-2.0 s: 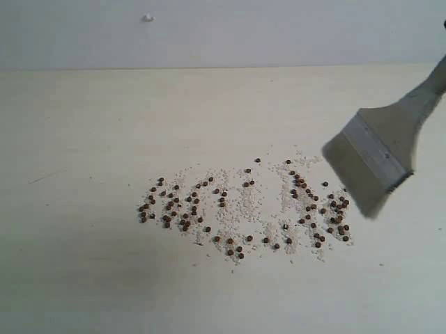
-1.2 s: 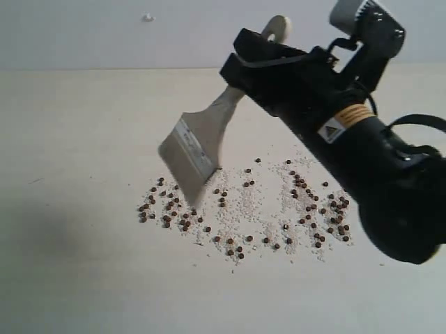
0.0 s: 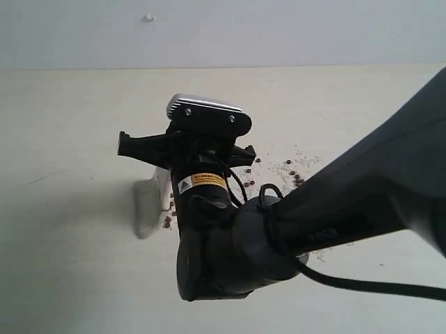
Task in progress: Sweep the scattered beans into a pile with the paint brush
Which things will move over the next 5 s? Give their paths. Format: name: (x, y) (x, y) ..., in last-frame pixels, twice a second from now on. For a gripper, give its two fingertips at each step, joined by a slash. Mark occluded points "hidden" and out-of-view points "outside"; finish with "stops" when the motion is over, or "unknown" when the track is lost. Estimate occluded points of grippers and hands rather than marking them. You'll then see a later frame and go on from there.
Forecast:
wide wooden paint brush: (157, 189) hidden hidden hidden hidden hidden (281, 115) (318, 147) (355, 186) (286, 200) (217, 213)
brown beans mixed with white grains: (254, 207) hidden hidden hidden (276, 209) stops
robot's right gripper: (180, 111)/(188, 112) (218, 97)/(226, 96) (200, 62)/(209, 62) (202, 50)/(209, 54) (232, 73)/(239, 73) (238, 29)/(246, 30) (281, 6)/(292, 7) (349, 20)/(359, 23) (370, 58)/(380, 59) (401, 42)/(412, 41) (214, 99)/(222, 99)

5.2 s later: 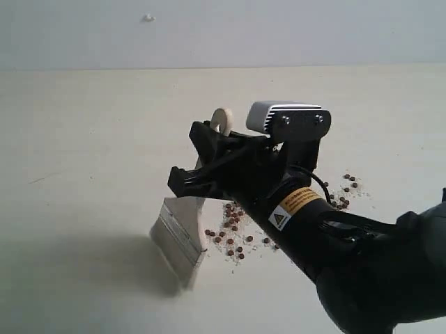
wide wooden paint brush: (190, 219) (242, 195) (274, 164) (321, 149) (420, 180) (350, 180) (336, 157) (370, 131) (375, 131) (314, 139) (342, 139)
brown beans mixed with white grains: (277, 209) (290, 208) (300, 206) (300, 206) (300, 206) (297, 206) (291, 206) stops
robot's right gripper: (194, 129)/(201, 128) (253, 111)/(260, 110) (265, 89)/(273, 88) (381, 41)/(391, 42) (418, 84)/(429, 83) (360, 101)/(368, 101) (343, 88)/(351, 89) (390, 31)/(401, 30) (386, 54)/(395, 53) (307, 71)/(314, 69) (285, 74)/(291, 73)

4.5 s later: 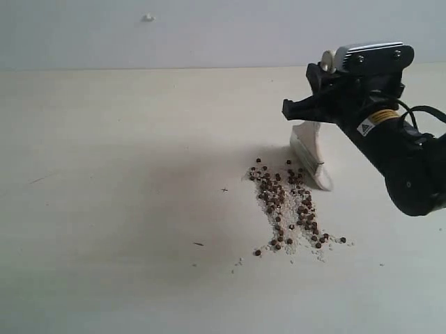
wide wooden paint brush: (314, 139) (342, 139) (370, 139) (392, 164) (406, 194) (406, 209) (385, 199) (364, 188) (350, 165) (344, 131) (328, 109)
robot's right gripper: (307, 71)/(314, 69) (285, 74)/(291, 73) (367, 27)/(376, 27) outside outside (443, 120)/outside (435, 116)/(443, 119) (412, 112)/(418, 116) (397, 98)/(403, 102) (420, 32)/(425, 36) (384, 12)/(389, 16)

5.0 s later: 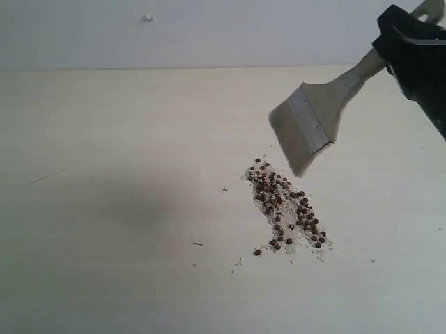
wide wooden paint brush: (328, 109) (310, 128) (292, 146) (268, 167) (241, 191) (259, 213) (295, 212) (308, 191) (290, 184) (283, 183) (294, 172)
brown beans mixed with white grains: (286, 208) (289, 208) (292, 209) (293, 209) (293, 209) (294, 208) (299, 205) (301, 203) stops
robot's right gripper: (384, 12)/(389, 16) (277, 63)/(284, 65) (306, 81)/(313, 83) (294, 49)/(301, 50) (288, 62)/(294, 63) (233, 160)/(239, 157) (289, 125)/(296, 122) (297, 106)/(304, 103) (299, 81)/(306, 81) (289, 107)/(296, 108) (307, 100)/(314, 100)

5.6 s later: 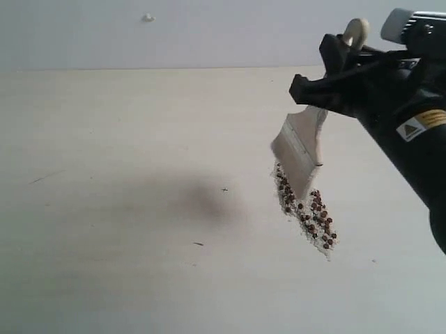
wide wooden paint brush: (307, 130) (420, 129) (437, 150) (442, 107) (410, 124) (380, 155) (366, 148) (355, 143) (355, 140) (365, 167) (358, 205)
robot's right gripper: (326, 39)/(335, 39) (437, 27)/outside (432, 64)/(440, 62) (445, 28)/outside (371, 111)/(375, 105) (287, 66)/(289, 60) (287, 65)/(289, 59) (287, 65)/(289, 60) (285, 58)/(287, 52) (319, 93)/(320, 86) (310, 135)/(312, 129)

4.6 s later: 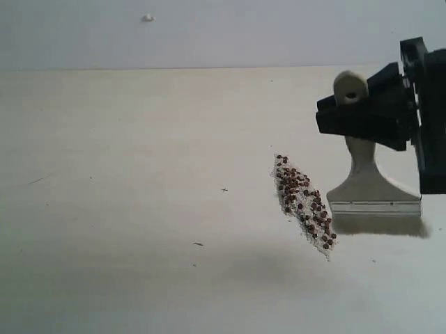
wide wooden paint brush: (369, 177) (355, 212) (342, 229) (333, 208) (327, 188) (324, 168) (334, 144) (337, 115) (340, 117) (341, 118) (336, 117)
brown beans mixed with white grains: (304, 203) (304, 203) (304, 203) (304, 199) (304, 193) (304, 188) stops
robot's right gripper: (316, 120)/(317, 112) (309, 140)/(311, 134) (300, 154)/(301, 150) (291, 144)/(292, 141) (282, 117)/(283, 115) (285, 114)/(286, 112) (291, 83)/(292, 80) (296, 49)/(297, 46) stops

